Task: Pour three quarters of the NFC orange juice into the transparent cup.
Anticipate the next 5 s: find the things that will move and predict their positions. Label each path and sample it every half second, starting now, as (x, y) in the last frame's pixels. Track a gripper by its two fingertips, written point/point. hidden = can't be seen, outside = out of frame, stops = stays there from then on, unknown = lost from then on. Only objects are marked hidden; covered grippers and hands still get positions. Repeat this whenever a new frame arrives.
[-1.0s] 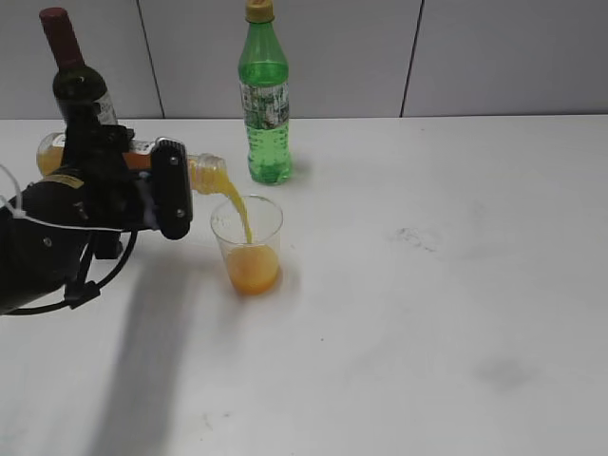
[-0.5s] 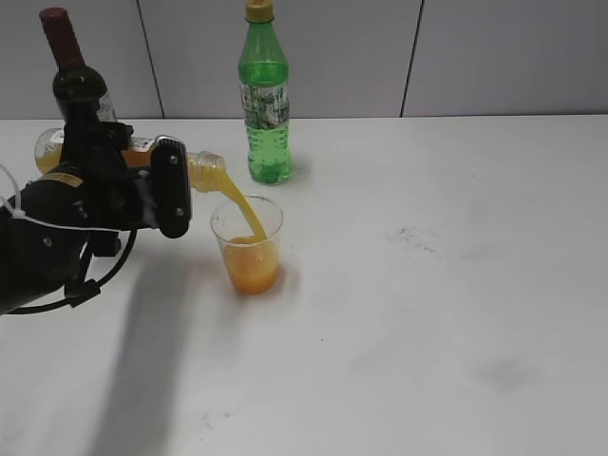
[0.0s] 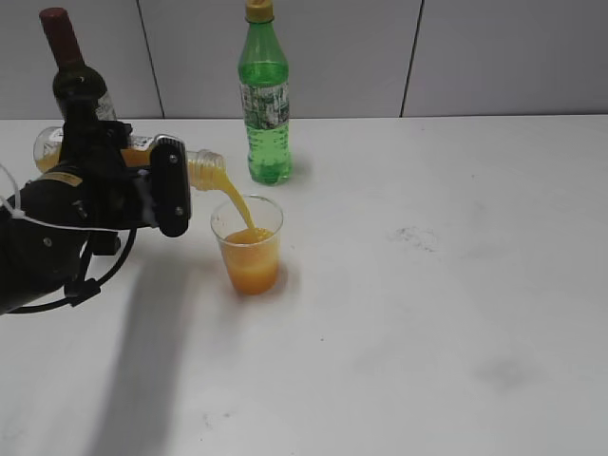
NFC orange juice bottle: (123, 160) (122, 159) (122, 158) (121, 157) (121, 157) (121, 157) (127, 155) (136, 146) (121, 116) (127, 106) (145, 113)
robot's left gripper: (125, 134)/(131, 178) (124, 132)/(130, 177) (124, 132)/(130, 177) (124, 132)/(130, 176) (123, 131)/(130, 175) (123, 131)/(130, 175) (121, 131)/(132, 175) (127, 122)/(163, 157) (119, 115)/(164, 128) (115, 106)/(156, 117) (159, 99)/(194, 106)

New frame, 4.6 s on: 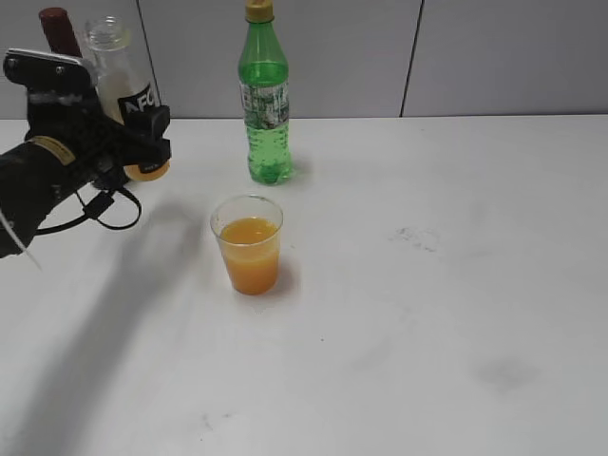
NFC orange juice bottle: (129, 105) (149, 115) (169, 125) (175, 127) stops
robot's left gripper: (125, 105)/(164, 114) (164, 103)/(198, 110) (169, 127)/(202, 133) (160, 101)/(208, 111) (148, 6)/(202, 22) outside outside outside outside stops

